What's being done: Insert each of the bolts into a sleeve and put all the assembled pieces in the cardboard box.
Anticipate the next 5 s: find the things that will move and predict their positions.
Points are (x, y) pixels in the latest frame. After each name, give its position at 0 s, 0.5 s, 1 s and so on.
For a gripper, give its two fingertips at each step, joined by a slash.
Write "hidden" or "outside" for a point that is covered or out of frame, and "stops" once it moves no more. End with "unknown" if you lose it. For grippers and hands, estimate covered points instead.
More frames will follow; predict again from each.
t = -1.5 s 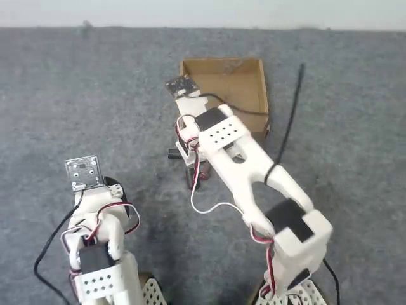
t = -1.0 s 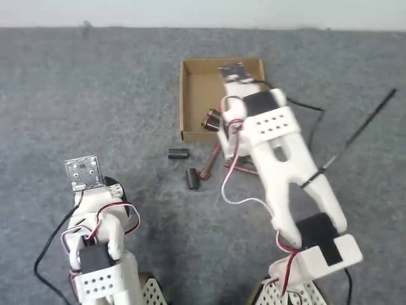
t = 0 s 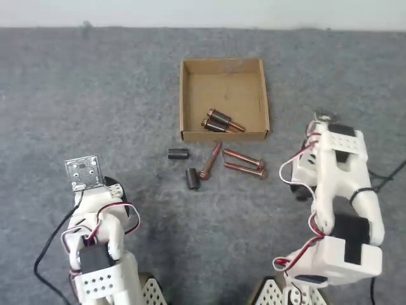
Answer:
black sleeve: (303, 195) (304, 193) (304, 191) (304, 195) (303, 198) (300, 200) (313, 193) (321, 198) (325, 201) stops
left gripper: (101, 180)/(107, 179) (101, 180)/(107, 179) (101, 180)/(107, 179) (101, 180)/(107, 179) (101, 180)/(107, 179) (101, 180)/(107, 179) (101, 180)/(107, 179) (109, 171)/(116, 170) (119, 159)/(126, 159) (131, 142)/(138, 144) (194, 160)/(197, 168)
right gripper: (298, 191)/(309, 193) (300, 190)/(311, 192) (301, 188)/(312, 191) (300, 192)/(311, 194) (299, 194)/(309, 196) (296, 195)/(307, 197) (309, 188)/(319, 192) (317, 193)/(327, 198) (322, 196)/(332, 202) stops

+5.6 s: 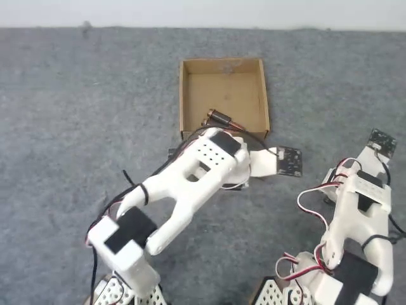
black sleeve: (331, 200) (331, 200) (331, 200) (331, 200) (330, 199) (328, 198) (326, 198) (322, 195) hidden (276, 97) (251, 78)
left gripper: (232, 162)/(232, 180) (245, 162)/(244, 179) (251, 165)/(249, 177) (252, 167)/(251, 174) (240, 166)/(243, 172) (214, 162)/(219, 167) (189, 159)/(195, 161) (133, 165)/(140, 165) (100, 179)/(107, 176) (98, 182)/(104, 178) (98, 181)/(104, 178)
right gripper: (327, 194)/(337, 201) (328, 194)/(338, 201) (328, 194)/(338, 201) (328, 194)/(338, 201) (327, 194)/(337, 200) (325, 193)/(335, 199) (323, 193)/(333, 198) (314, 179)/(324, 184) (295, 138)/(306, 141) (270, 96)/(282, 97) (245, 77)/(258, 76)

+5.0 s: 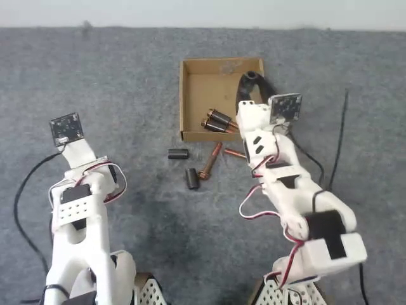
black sleeve: (251, 78) (239, 96) (236, 116) (236, 131) (239, 143) (239, 150) (236, 151) (236, 151) hidden hidden hidden
copper bolt: hidden hidden hidden hidden hidden hidden (153, 123) (211, 105) (239, 113) (239, 116) (237, 119)
left gripper: (98, 181)/(104, 178) (99, 181)/(106, 177) (100, 180)/(107, 177) (101, 181)/(107, 178) (101, 181)/(108, 178) (111, 160)/(118, 159) (148, 126)/(156, 126) (206, 108)/(215, 110) (234, 115)/(242, 118) (235, 118)/(243, 121) (232, 120)/(240, 124)
right gripper: (245, 77)/(258, 76) (233, 96)/(245, 94) (230, 116)/(243, 114) (229, 131)/(242, 129) (232, 143)/(245, 141) (232, 151)/(245, 148) stops

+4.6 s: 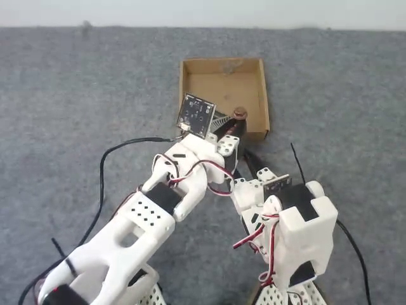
black sleeve: hidden hidden hidden hidden hidden hidden (240, 152) (240, 152) (240, 152) (254, 147) (259, 124)
copper bolt: (239, 117) (236, 120) (234, 125) (235, 135) (237, 143) (238, 146) (240, 149) (240, 149) (240, 149) (254, 145) (259, 121)
left gripper: (235, 118)/(243, 121) (232, 121)/(240, 124) (229, 126)/(237, 130) (230, 137)/(238, 140) (232, 145)/(240, 148) (233, 147)/(241, 150) (233, 149)/(241, 152) (185, 150)/(191, 152) (137, 151)/(141, 151) (111, 172)/(117, 171) (108, 177)/(114, 176)
right gripper: (230, 152)/(243, 149) (230, 152)/(243, 149) (230, 152)/(242, 150) (230, 152)/(242, 150) (231, 152)/(243, 150) (232, 152)/(245, 150) (233, 152)/(246, 149) (234, 152)/(246, 149) (234, 152)/(247, 149) (247, 147)/(260, 145) (252, 122)/(266, 120)

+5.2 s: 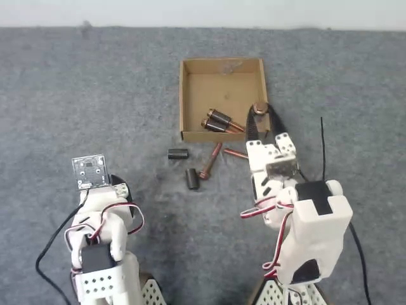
black sleeve: (259, 112) (252, 94) (247, 79) hidden hidden hidden hidden hidden (228, 109) stops
copper bolt: (259, 110) (252, 92) (247, 78) hidden hidden hidden hidden hidden (233, 114) stops
right gripper: (253, 111)/(267, 108) (246, 94)/(259, 91) (239, 83)/(251, 80) (231, 97)/(242, 91) (225, 111)/(235, 103) (221, 108)/(235, 98) (211, 124)/(225, 115) (200, 145)/(213, 136) (188, 165)/(201, 158) (186, 171)/(201, 164) (185, 177)/(200, 170)

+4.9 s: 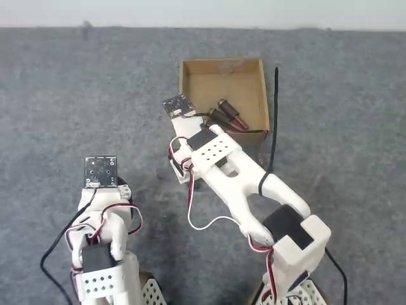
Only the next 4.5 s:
black sleeve: (192, 179) hidden hidden (195, 178) (231, 176) (267, 174) (301, 183) (333, 207) hidden hidden
right gripper: (185, 176)/(200, 169) (185, 181)/(200, 174) (187, 180)/(198, 175) (189, 177)/(200, 173) (225, 174)/(236, 172) (262, 170)/(273, 170) (297, 178)/(308, 181) (330, 202)/(339, 208) (352, 196)/(360, 204) (362, 172)/(370, 179)

